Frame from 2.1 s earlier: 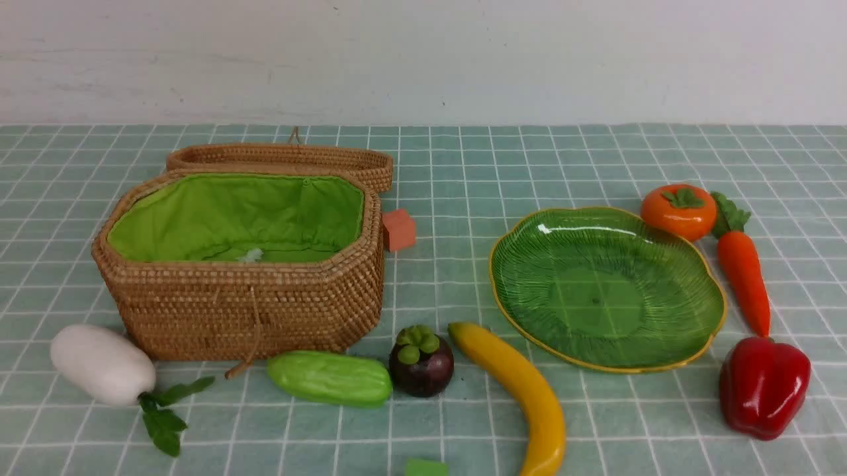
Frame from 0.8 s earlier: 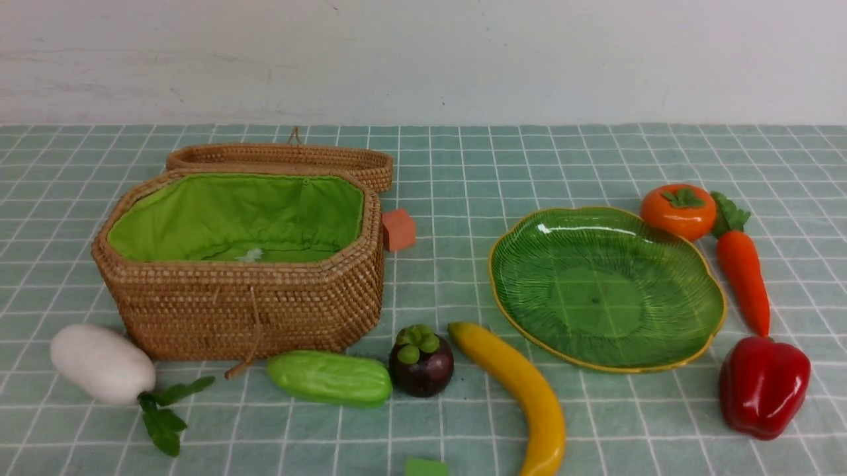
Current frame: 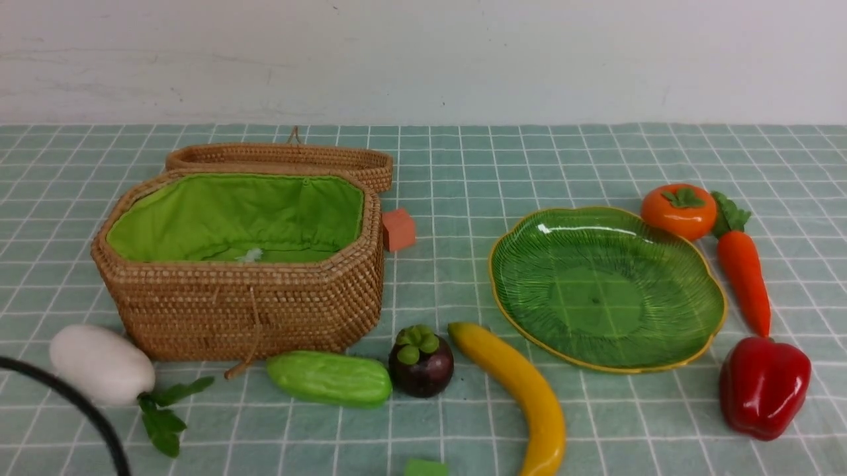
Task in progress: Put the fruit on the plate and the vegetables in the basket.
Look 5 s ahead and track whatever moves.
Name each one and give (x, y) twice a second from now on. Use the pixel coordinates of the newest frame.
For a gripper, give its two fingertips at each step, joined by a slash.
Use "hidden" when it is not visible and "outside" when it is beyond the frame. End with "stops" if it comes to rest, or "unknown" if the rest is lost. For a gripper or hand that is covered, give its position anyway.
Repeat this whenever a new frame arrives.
white radish: (111, 372) (111, 372) (111, 372) (111, 372) (98, 382) (47, 379) (131, 251) (227, 165) (243, 181) (231, 238) hidden
robot's left gripper: outside (92, 464)/(92, 464) (38, 382)/(38, 382) (40, 376)/(87, 336) (52, 391)/(101, 342) (38, 384)/(90, 344) (124, 153)/(176, 195) (283, 163)/(289, 216) (272, 155)/(278, 213) (256, 174)/(272, 231) (289, 357)/(289, 358)

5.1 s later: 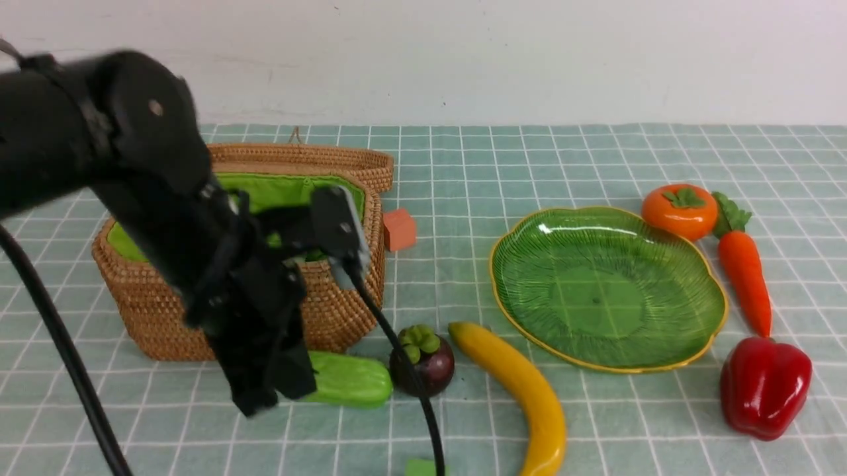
green cucumber: (330, 378) (330, 378) (324, 384) (295, 300) (265, 236) (254, 236) (257, 245) hidden hidden hidden hidden
purple mangosteen: (421, 362) (421, 362) (421, 362) (421, 362) (421, 362) (421, 362) (421, 362) (420, 362) (412, 356) (396, 359) (377, 372)
robot's left gripper: (305, 388)/(305, 389) (369, 355)/(369, 419) (363, 381)/(358, 426) (359, 348)/(361, 398) (252, 162)/(262, 210) (253, 168)/(273, 233) (349, 291)/(373, 308) (439, 343)/(466, 375) (418, 315)/(443, 368) (415, 315)/(436, 358) (441, 321)/(441, 321)

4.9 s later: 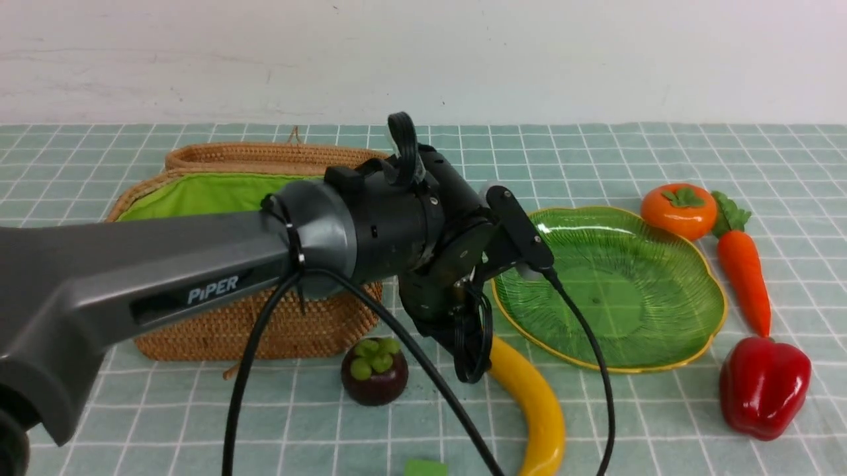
purple mangosteen: (375, 372) (384, 372) (384, 372) (390, 370) (405, 360) (483, 316) (586, 281) (596, 299) hidden hidden hidden
yellow banana: (525, 393) (525, 393) (525, 393) (525, 393) (525, 393) (525, 393) (525, 393) (525, 393) (525, 393) (525, 393) (535, 362)
robot's left gripper: (441, 321)/(441, 321) (442, 349)/(442, 350) (364, 353)/(430, 377) (359, 352)/(425, 370) (370, 370)/(426, 383) (480, 285)/(541, 302) (558, 291)/(609, 308) (540, 269)/(606, 289) (536, 392)/(538, 393) (516, 432)/(583, 463) (510, 412)/(542, 429)

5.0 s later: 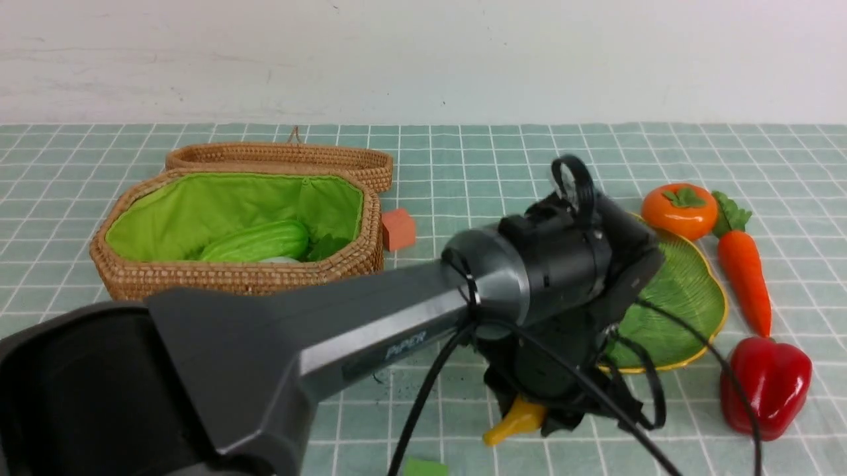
yellow banana: (535, 362) (672, 291) (672, 304) (656, 307) (640, 311) stops
red bell pepper: (765, 386) (765, 386) (765, 386) (765, 386) (765, 386) (765, 386) (765, 386) (765, 386) (762, 379) (767, 370) (779, 360)
robot's left gripper: (510, 412)/(542, 429) (643, 311)/(663, 338) (652, 326)/(670, 351) (644, 317)/(673, 351) (561, 195)/(561, 195) (270, 287)/(270, 287) (63, 443)/(63, 443) (76, 455)/(76, 455) (77, 458)/(77, 458) (77, 458)/(77, 458) (90, 456)/(90, 456)
robot's right gripper: outside outside outside outside outside outside (833, 447)/outside (724, 391)/(816, 419) (717, 391)/(789, 416) (722, 387)/(782, 407) (746, 379)/(812, 395)

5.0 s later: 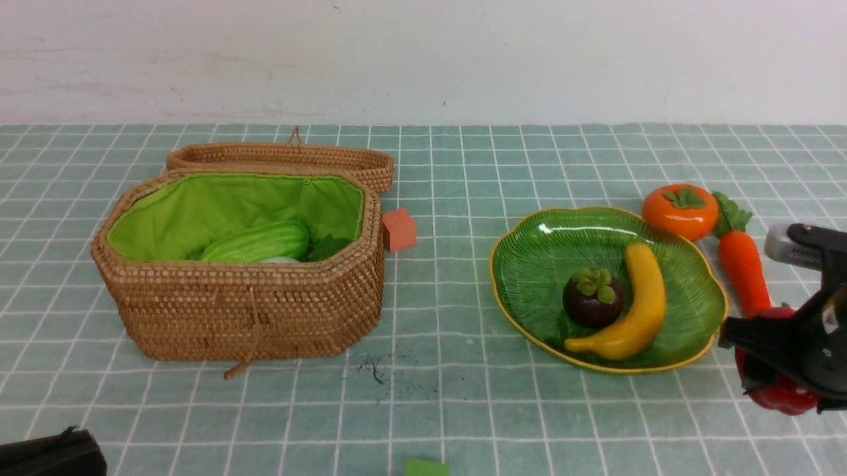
red bell pepper: (779, 360) (430, 137) (239, 143) (188, 213) (171, 240) stops
orange carrot: (742, 267) (742, 267) hidden (742, 267) (742, 267) (742, 267) (742, 267) (762, 258) (369, 136) (254, 212) (255, 231)
robot's left gripper: (90, 456)/(90, 456) (98, 426)/(98, 426) (48, 385)/(48, 385) (50, 380)/(50, 380) (66, 352)/(66, 352) (76, 340)/(76, 340) (76, 343)/(76, 343) (72, 364)/(72, 364) (40, 367)/(40, 367) (41, 364)/(41, 364) (59, 322)/(59, 322)
robot's right gripper: (746, 379)/(812, 395) (455, 173)/(505, 153) (222, 202)/(256, 167) (267, 195)/(308, 142) (592, 89)/(592, 89) (762, 266)/(802, 274) (716, 274)/(754, 279) (739, 293)/(771, 298) (342, 129)/(364, 104) (246, 194)/(278, 150) (543, 86)/(565, 69)

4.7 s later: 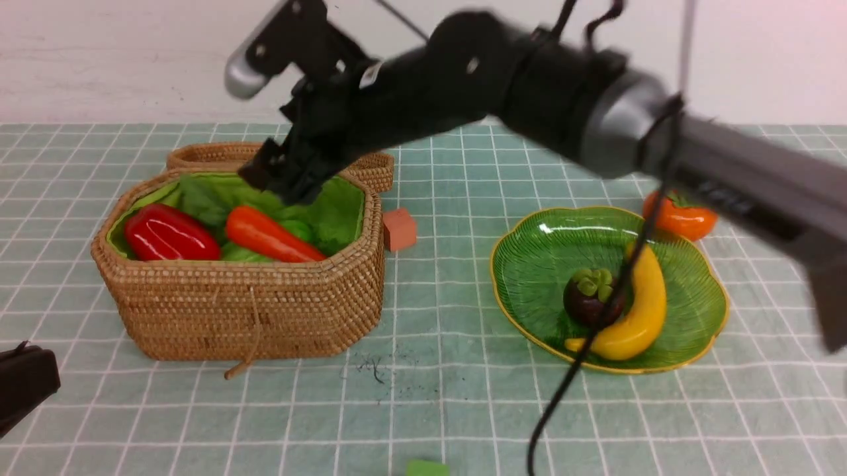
orange persimmon: (679, 212) (679, 212) (677, 210) (669, 206) (671, 202) (646, 211) (610, 236) (609, 241) stops
robot's left gripper: (42, 364)/(42, 365) (60, 318)/(60, 318) (60, 316)/(60, 316) (56, 310)/(56, 311) (50, 304)/(51, 305) (7, 270)/(7, 270) (6, 271)/(6, 271) (9, 311)/(9, 311) (47, 393)/(47, 393) stops
robot's right gripper: (252, 172)/(292, 114) (724, 120)/(738, 116) (694, 177)/(743, 202) (662, 187)/(700, 213) (658, 187)/(687, 207) (657, 147)/(695, 158) (589, 209)/(632, 218) (728, 191)/(757, 191) outside outside outside

